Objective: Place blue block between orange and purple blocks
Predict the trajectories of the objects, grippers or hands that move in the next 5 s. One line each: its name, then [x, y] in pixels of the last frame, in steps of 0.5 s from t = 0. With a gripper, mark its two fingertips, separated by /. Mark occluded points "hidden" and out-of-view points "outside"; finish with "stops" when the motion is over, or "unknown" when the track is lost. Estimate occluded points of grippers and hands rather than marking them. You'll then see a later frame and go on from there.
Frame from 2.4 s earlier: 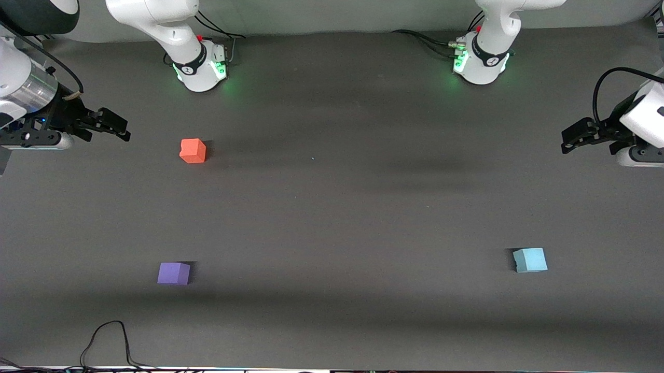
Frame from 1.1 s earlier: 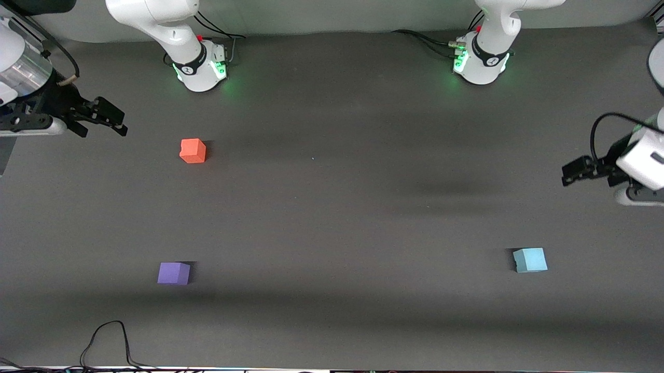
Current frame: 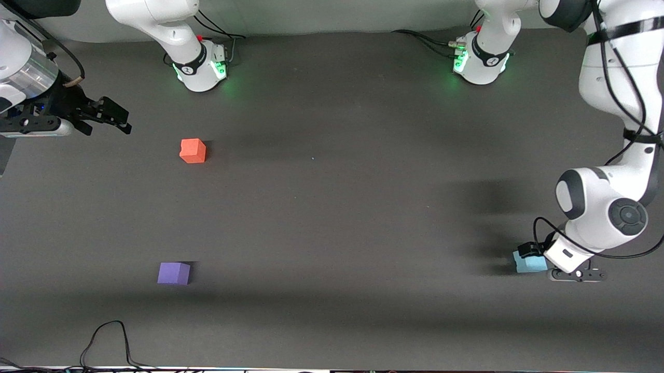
light blue block: [530, 260] [530, 260] [530, 260] [543, 263] [534, 255] hidden hidden [317, 179] [314, 186] stops
robot's left gripper: [523, 256]/[554, 256] [516, 259]/[546, 259] [519, 261]/[538, 260] [529, 264]/[548, 263] [534, 255]/[556, 255] [419, 228]/[441, 226] [328, 178]/[347, 176] [304, 178]/[321, 177] [305, 186]/[321, 186] [304, 187]/[324, 186] [300, 187]/[326, 186]

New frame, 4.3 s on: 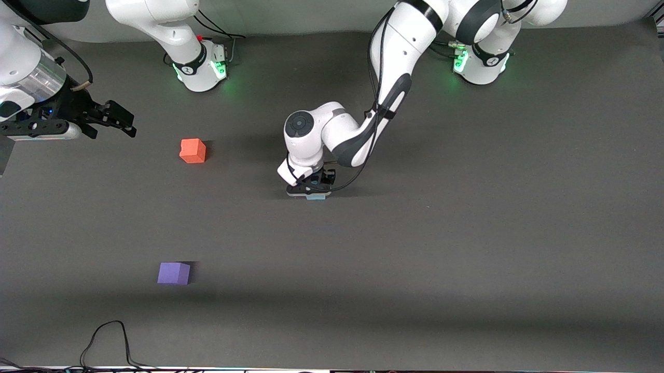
robot's left gripper: [306, 187]/[322, 187] [301, 186]/[327, 186] [300, 188]/[328, 186] [398, 217]/[434, 214] [520, 215]/[557, 215] [593, 182]/[637, 183] [597, 147]/[645, 149] [567, 147]/[613, 150] stops
robot's right gripper: [98, 135]/[134, 134] [98, 135]/[134, 134] [102, 137]/[138, 135] [125, 137]/[162, 134] [218, 146]/[254, 143] [275, 179]/[308, 178] [295, 188]/[325, 188] [295, 190]/[323, 191] [291, 191]/[319, 192] [295, 190]/[322, 191] [299, 187]/[324, 187]

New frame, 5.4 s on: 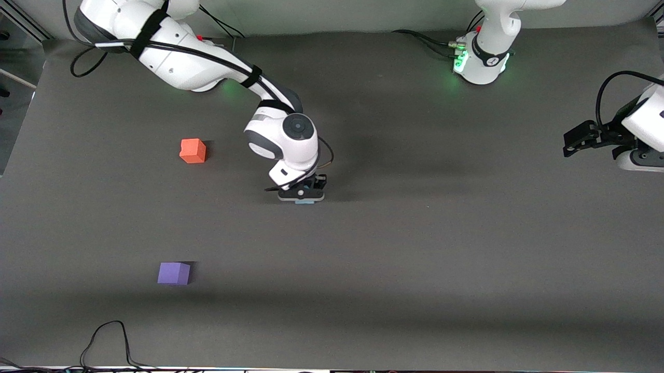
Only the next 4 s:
light blue block: [305, 192] [252, 196] [200, 200] [163, 204] [175, 207] [188, 210] stops
robot's right gripper: [295, 192]/[310, 193] [257, 197]/[275, 198] [172, 201]/[190, 201] [158, 205]/[174, 204] [178, 209]/[192, 209] [180, 211]/[194, 210] [173, 212]/[198, 210] [148, 208]/[177, 206] [118, 165]/[151, 162]

